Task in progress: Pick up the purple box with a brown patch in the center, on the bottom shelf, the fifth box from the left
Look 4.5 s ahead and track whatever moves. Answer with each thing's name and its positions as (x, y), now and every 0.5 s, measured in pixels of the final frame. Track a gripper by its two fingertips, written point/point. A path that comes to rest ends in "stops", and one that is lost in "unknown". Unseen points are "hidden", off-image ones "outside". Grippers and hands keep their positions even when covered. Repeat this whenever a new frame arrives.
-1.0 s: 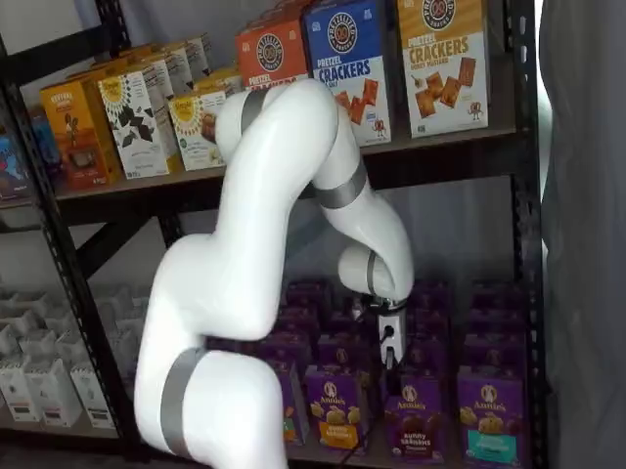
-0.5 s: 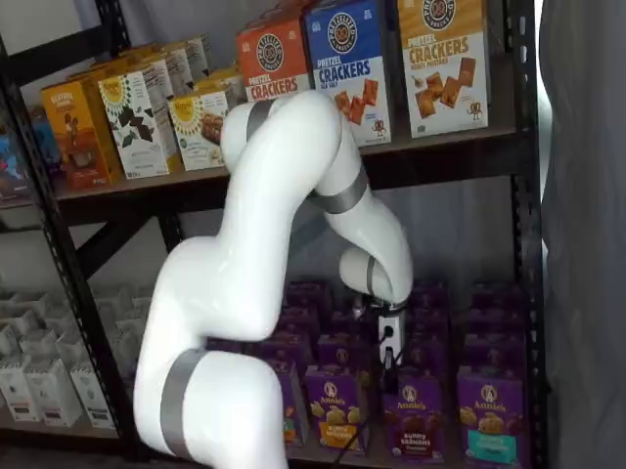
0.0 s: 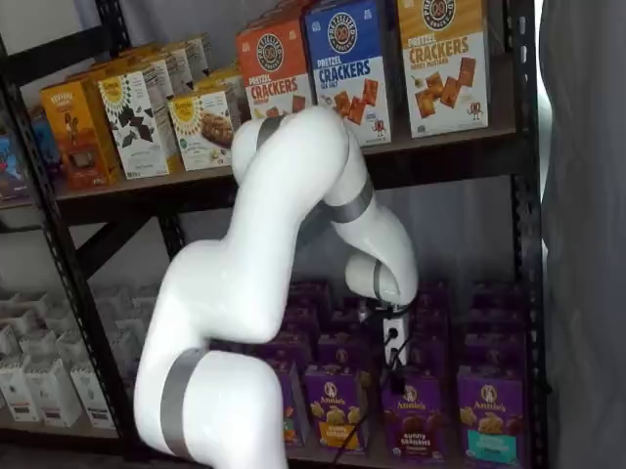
purple box with brown patch: (414, 416) (414, 416) (414, 416) (414, 416) (413, 416) (413, 415) (412, 415) (410, 417) (402, 424) (391, 430)
gripper: (398, 389)/(401, 358) (406, 396)/(409, 364) (408, 402)/(411, 371) (407, 404)/(410, 375) (407, 401)/(410, 379) (408, 399)/(409, 383) (407, 400)/(409, 385) (405, 400)/(406, 389) (397, 405)/(399, 394) (387, 410)/(389, 399)

